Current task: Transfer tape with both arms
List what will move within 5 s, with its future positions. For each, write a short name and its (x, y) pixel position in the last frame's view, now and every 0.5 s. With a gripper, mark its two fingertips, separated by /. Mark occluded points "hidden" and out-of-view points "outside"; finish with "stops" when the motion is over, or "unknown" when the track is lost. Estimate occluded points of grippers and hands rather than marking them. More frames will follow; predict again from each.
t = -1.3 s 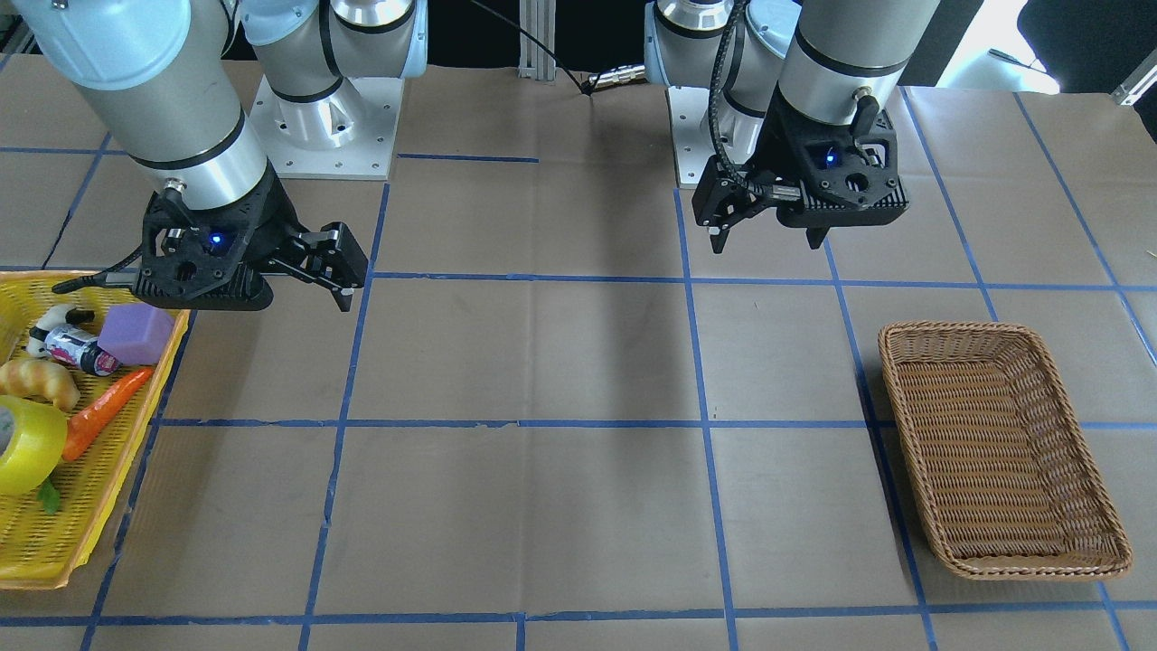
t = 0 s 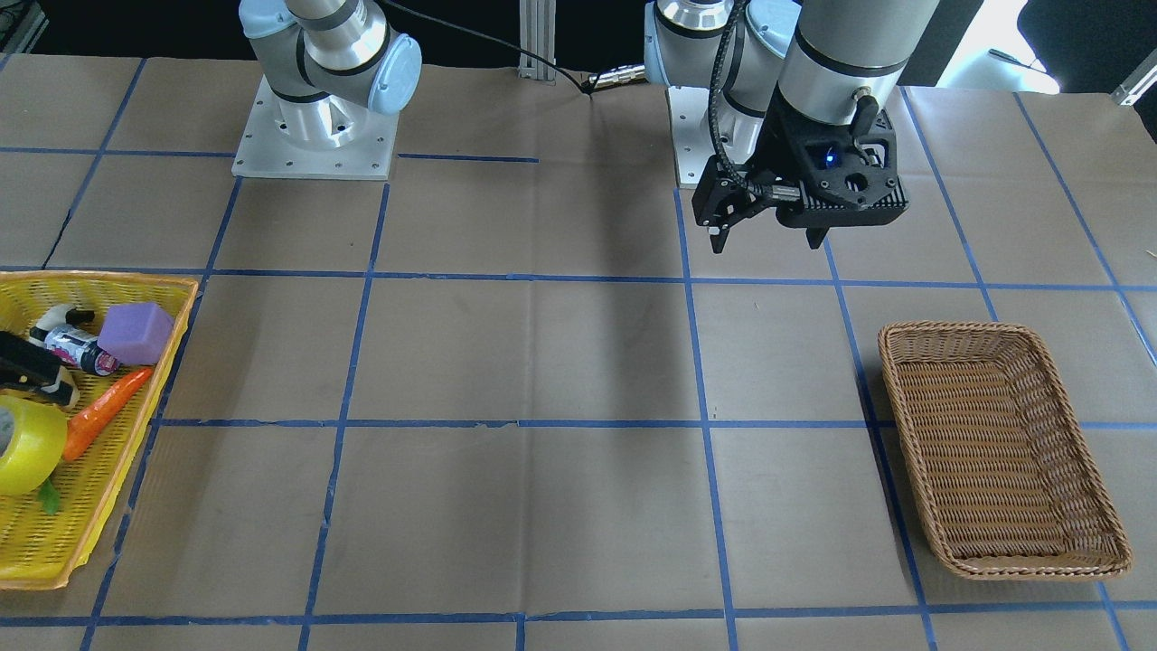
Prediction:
yellow tape roll: (20, 445) (21, 447) (22, 450) (9, 434) (74, 412) (242, 387) (410, 361) (508, 350) (524, 357) (539, 363) (539, 363)
robot's left gripper: (806, 243)/(719, 246) (806, 243)/(719, 246) (805, 243)/(718, 246) (806, 243)/(719, 246) (806, 243)/(719, 246) (806, 243)/(719, 246) (806, 243)/(719, 246) (806, 242)/(719, 245) (806, 243)/(719, 246) (801, 245)/(715, 248) (784, 254)/(701, 256)
robot's right gripper: (67, 396)/outside (33, 428)/outside (66, 417)/(5, 438) (38, 417)/(19, 423) (10, 398)/outside (274, 348)/(253, 350) (482, 337)/(465, 336) (569, 347)/(544, 344) (481, 357)/(401, 355) (344, 328)/(253, 323) (338, 321)/(249, 315)

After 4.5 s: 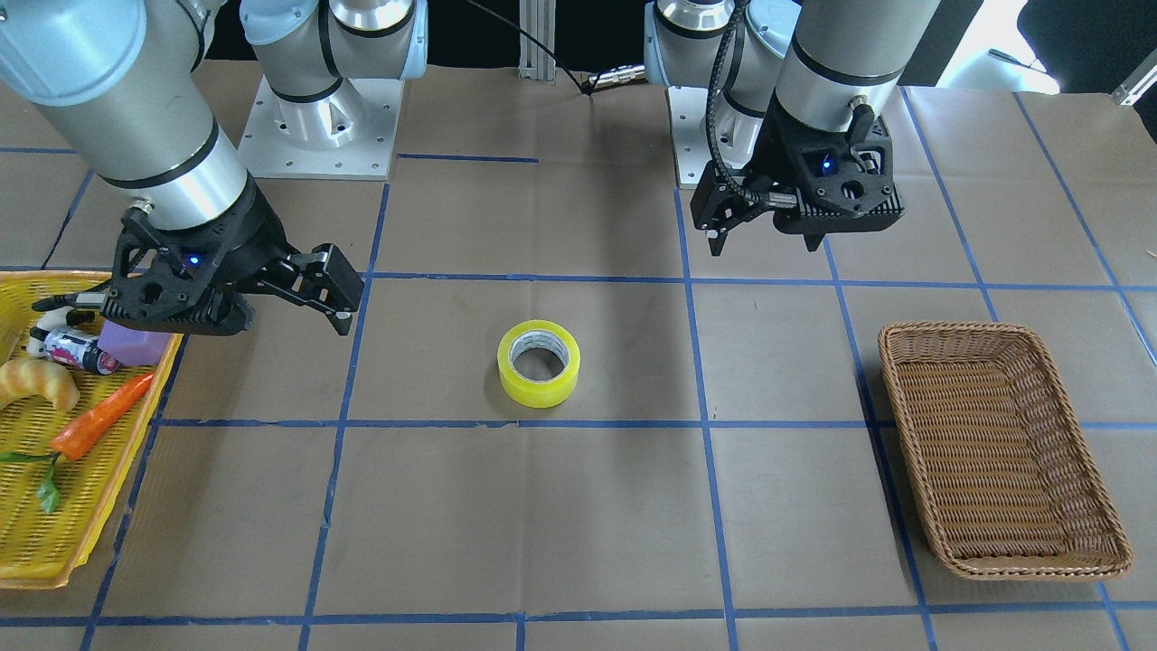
yellow tape roll: (539, 363) (539, 363) (539, 363) (542, 364) (554, 365) (565, 367) (668, 383) (819, 407) (970, 432) (982, 434) (982, 434)
robot's left gripper: (803, 244)/(716, 247) (785, 252)/(702, 255) (726, 296)/(651, 293) (625, 355)/(562, 348) (589, 365)/(544, 358) (586, 371)/(571, 369) (715, 414)/(699, 415) (959, 449)/(939, 448) (1031, 429)/(1008, 429) (1044, 424)/(977, 420) (909, 333)/(831, 340)
robot's right gripper: (346, 330)/(256, 325) (338, 321)/(248, 315) (335, 323)/(246, 318) (295, 326)/(205, 324) (290, 322)/(202, 320) (295, 321)/(207, 319) (305, 320)/(218, 317) stops

